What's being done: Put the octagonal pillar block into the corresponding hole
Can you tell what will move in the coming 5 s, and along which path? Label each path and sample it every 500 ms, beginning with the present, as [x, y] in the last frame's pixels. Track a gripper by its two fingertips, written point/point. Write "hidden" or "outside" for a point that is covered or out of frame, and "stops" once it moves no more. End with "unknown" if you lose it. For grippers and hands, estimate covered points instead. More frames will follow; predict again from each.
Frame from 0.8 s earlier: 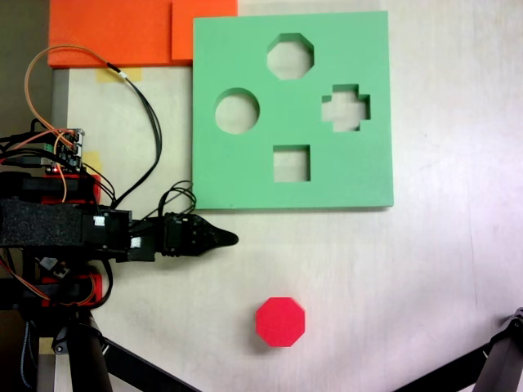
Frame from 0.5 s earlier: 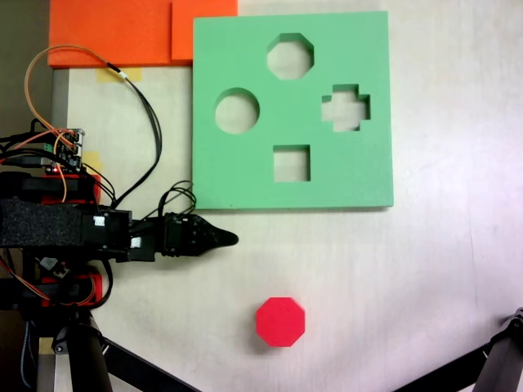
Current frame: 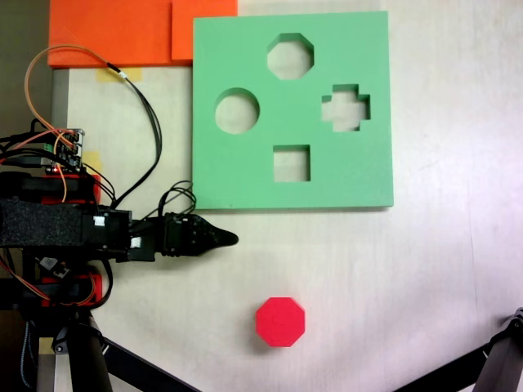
red octagonal pillar block: [280, 322] [280, 322] [280, 322] [280, 322] [280, 322] [280, 322] [280, 322] [281, 319] [277, 313] [274, 277] [258, 177]
gripper: [239, 236]/[208, 237] [235, 259]/[209, 244] [233, 277]/[211, 249] [256, 325]/[217, 267] [309, 357]/[253, 277] [318, 357]/[263, 281] [314, 356]/[262, 283] [295, 336]/[260, 287] [289, 331]/[255, 284] [290, 308]/[254, 261] [283, 163]/[229, 138]

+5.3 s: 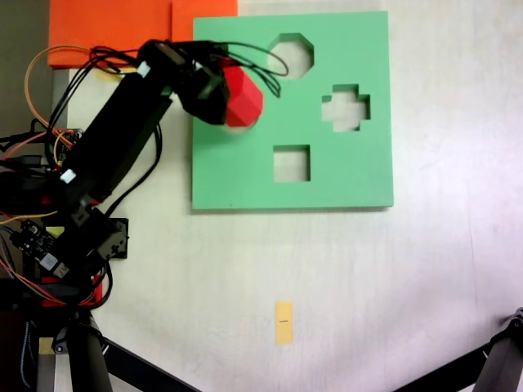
red octagonal pillar block: [235, 95] [268, 78] [282, 71] [286, 58] [289, 51] stops
gripper: [272, 89]/[215, 79] [306, 80]/[251, 67] [320, 72]/[266, 58] [320, 56]/[266, 45] [322, 49]/[269, 39] [321, 50]/[269, 41] [335, 57]/[284, 46] [354, 56]/[270, 38] [317, 86]/[229, 84] [287, 187]/[236, 189] [256, 206]/[233, 215]

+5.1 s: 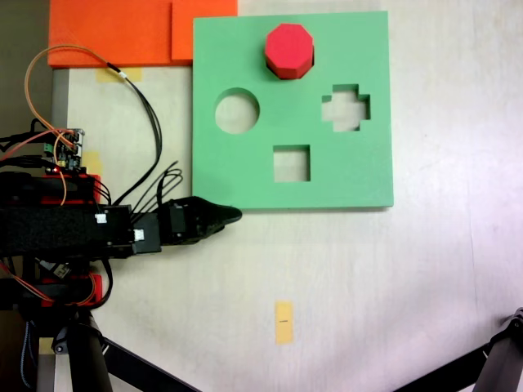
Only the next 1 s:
gripper: [246, 211]/[220, 220] [238, 235]/[208, 237] [238, 234]/[207, 237]

